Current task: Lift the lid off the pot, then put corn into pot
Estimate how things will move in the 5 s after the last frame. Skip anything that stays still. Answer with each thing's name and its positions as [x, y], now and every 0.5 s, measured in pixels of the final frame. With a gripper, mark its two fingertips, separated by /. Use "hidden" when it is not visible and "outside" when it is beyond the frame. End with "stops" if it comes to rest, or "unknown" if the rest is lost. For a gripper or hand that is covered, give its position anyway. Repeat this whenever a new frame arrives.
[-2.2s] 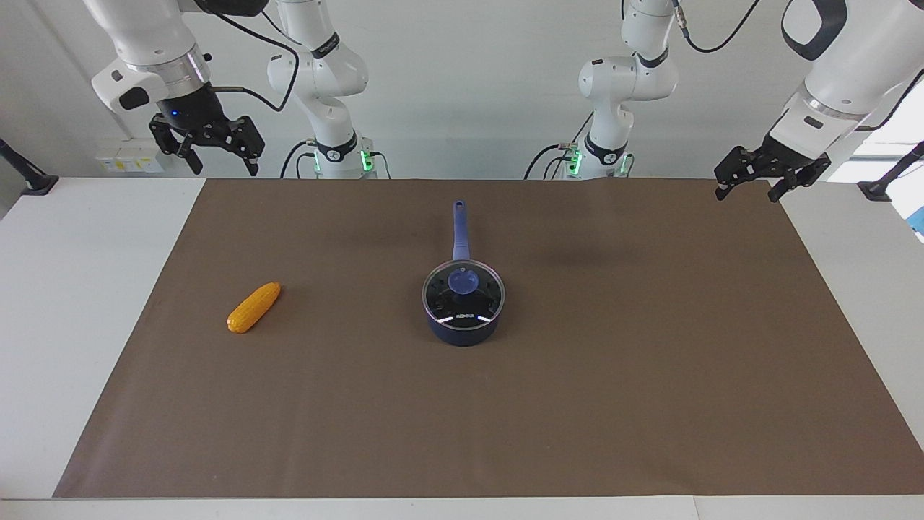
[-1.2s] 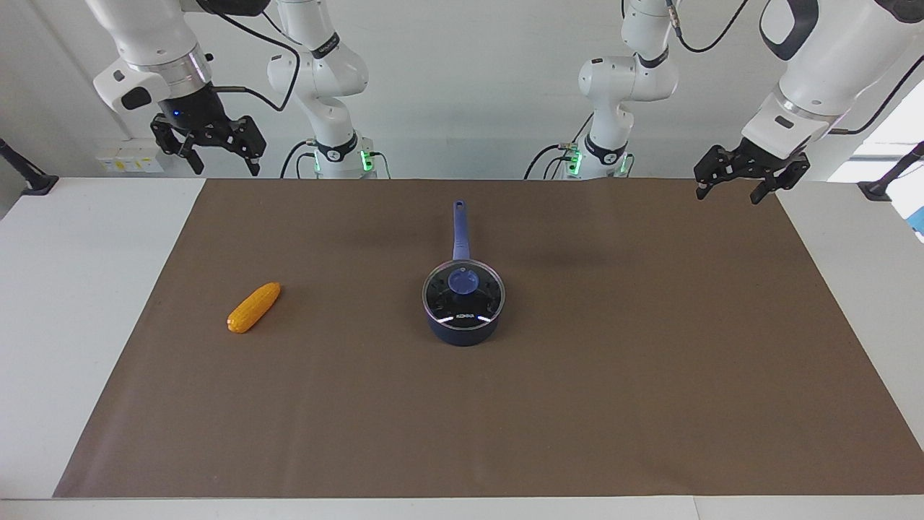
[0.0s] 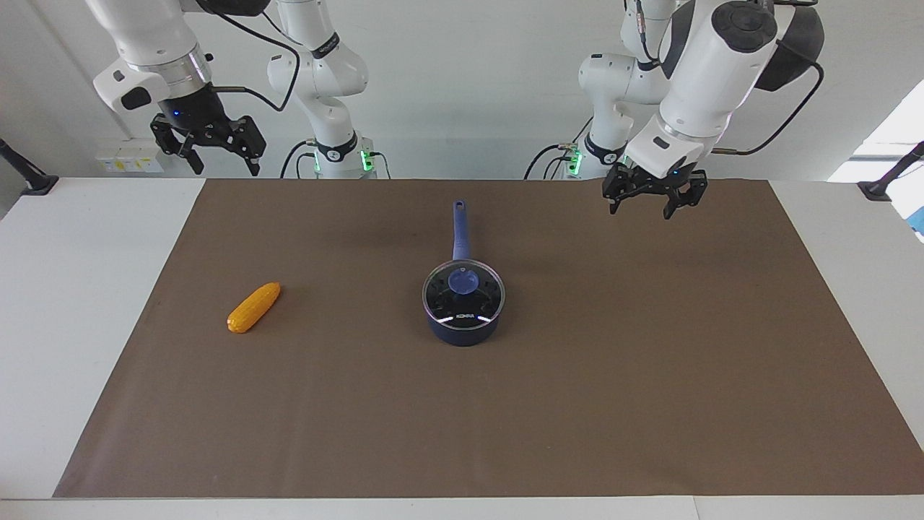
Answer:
glass lid with blue knob: [463, 293] [463, 293] [463, 293] [463, 293] [463, 293] [463, 293] [465, 293] [466, 293] [467, 293] [476, 289] [513, 284]
robot's left gripper: [614, 211]/[664, 216] [562, 239]/[609, 240] [507, 263]/[551, 262] [477, 271]/[519, 268] [451, 272]/[493, 267] [442, 285]/[483, 280] [447, 288]/[488, 282] [451, 288]/[479, 285] [451, 288]/[479, 285] [459, 281]/[488, 277] [496, 270]/[527, 268]
robot's right gripper: [201, 170]/[254, 172] [200, 170]/[252, 172] [199, 170]/[252, 172] [199, 170]/[252, 172] [199, 170]/[251, 172] [198, 170]/[250, 172] [198, 170]/[250, 172] [198, 170]/[250, 172] [198, 170]/[250, 172] [203, 172]/[255, 174] [215, 223]/[264, 225]

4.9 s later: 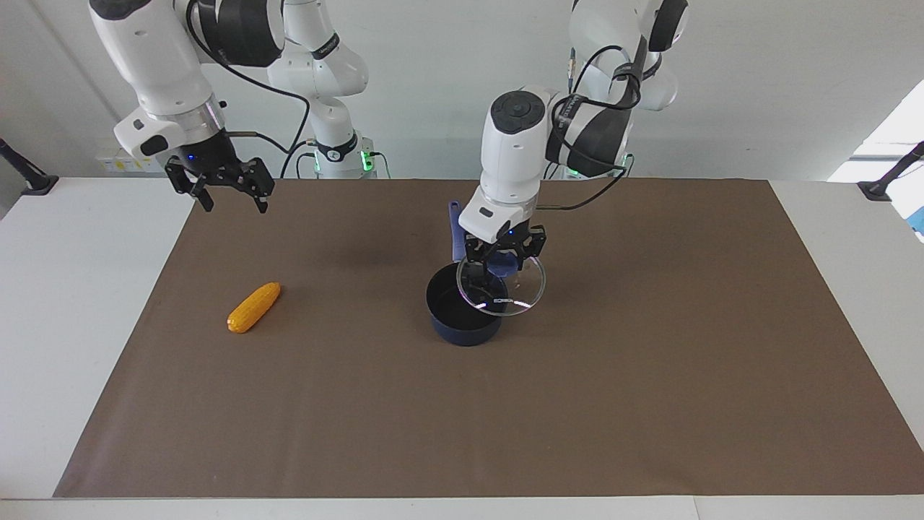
glass lid with blue knob: [501, 282] [571, 293] [636, 301] [677, 302] [705, 305] [699, 307] [695, 311] stops
yellow corn cob: [254, 308] [254, 308] [254, 308] [254, 308] [254, 308] [253, 308] [269, 289] [312, 262] [375, 262] [446, 279] [465, 293]
robot's left gripper: [487, 270]/[517, 268] [557, 279]/[589, 282] [627, 291]/[660, 298] [670, 290]/[701, 298] [698, 294]/[727, 302] [687, 297]/[715, 304] [688, 303]/[716, 309] [688, 302]/[729, 312] [693, 289]/[737, 295] [683, 252]/[729, 256] [701, 225]/[749, 229]
robot's right gripper: [212, 209]/[262, 211] [235, 285]/[282, 287] [230, 305]/[270, 313] [232, 302]/[267, 314] [234, 302]/[268, 314] [246, 308]/[261, 312] [257, 289]/[274, 292] [298, 252]/[318, 253] [378, 259]/[397, 259] [443, 278]/[461, 278] [458, 293]/[475, 292]

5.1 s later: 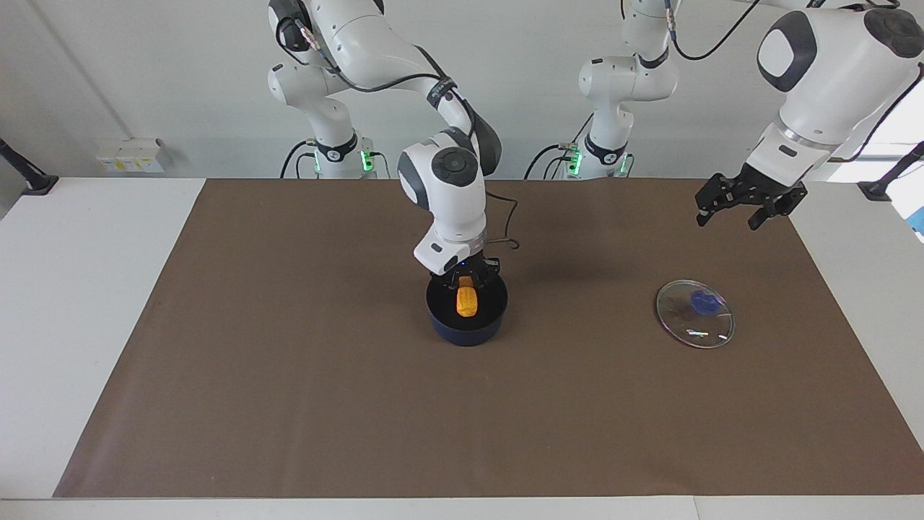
robot's left gripper: [703, 222]/[752, 225] [715, 204]/[764, 206] [718, 194]/[768, 196] stops
robot's right gripper: [458, 294]/[475, 293] [456, 300]/[473, 299] [458, 300]/[474, 299] [458, 299]/[474, 298] [459, 299]/[476, 298] [452, 295]/[493, 293] [403, 285]/[447, 287] [309, 259]/[357, 263] [253, 205]/[303, 209] [232, 169]/[284, 170] [227, 168]/[280, 167]

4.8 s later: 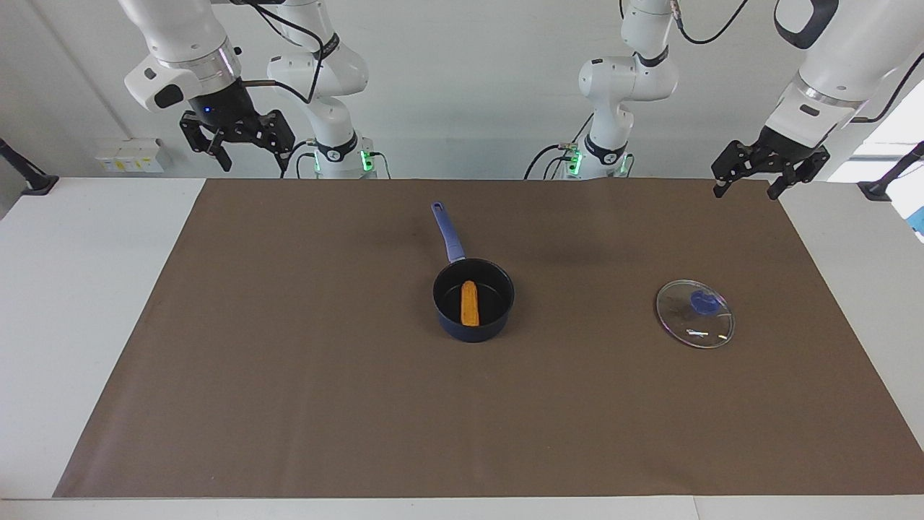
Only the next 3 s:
robot's right gripper: [230, 167]/[283, 167] [225, 168]/[278, 167] [193, 167]/[246, 166] [211, 167]/[266, 165] [214, 166]/[268, 164] [203, 167]/[258, 168] [201, 167]/[256, 168]

